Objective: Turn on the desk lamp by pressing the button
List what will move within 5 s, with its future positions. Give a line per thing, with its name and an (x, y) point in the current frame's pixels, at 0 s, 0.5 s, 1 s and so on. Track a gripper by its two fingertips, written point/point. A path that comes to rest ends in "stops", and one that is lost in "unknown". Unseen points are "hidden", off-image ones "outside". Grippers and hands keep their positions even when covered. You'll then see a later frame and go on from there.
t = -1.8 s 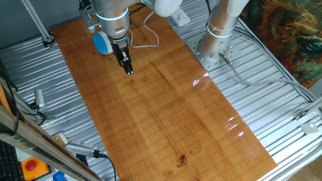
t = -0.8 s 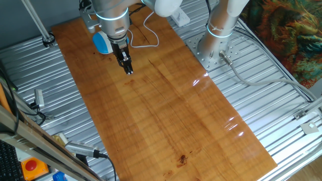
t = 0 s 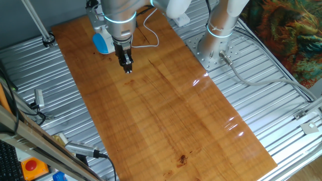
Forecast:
gripper: (127, 72)/(122, 60) (125, 68)/(123, 65) (123, 66)/(123, 66) (121, 60)/(121, 60) (116, 53)/(116, 53) (113, 49)/(113, 49) stops

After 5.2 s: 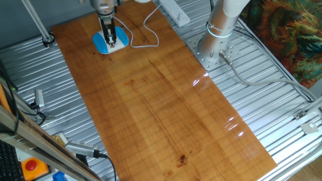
gripper: (112, 47)/(112, 47) (113, 47)/(113, 47) (113, 47)/(113, 47) (113, 46)/(113, 46) (115, 48)/(113, 43) (115, 52)/(112, 42) (116, 54)/(112, 40) (116, 56)/(112, 42) (115, 57)/(111, 43) stops

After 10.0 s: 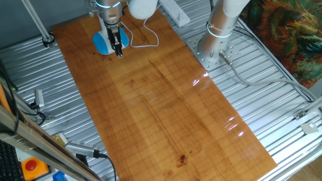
gripper: (119, 58)/(114, 44) (119, 58)/(114, 45) (119, 59)/(113, 45) (120, 59)/(114, 46) (120, 59)/(114, 46) (120, 60)/(114, 46) (120, 59)/(114, 46) (119, 59)/(114, 45) (120, 58)/(114, 44) (119, 60)/(114, 46) (118, 65)/(113, 50)

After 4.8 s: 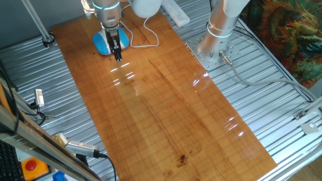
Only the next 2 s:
gripper: (118, 64)/(113, 49) (121, 66)/(115, 51) (121, 66)/(115, 53) (120, 64)/(116, 56) (119, 61)/(118, 60)

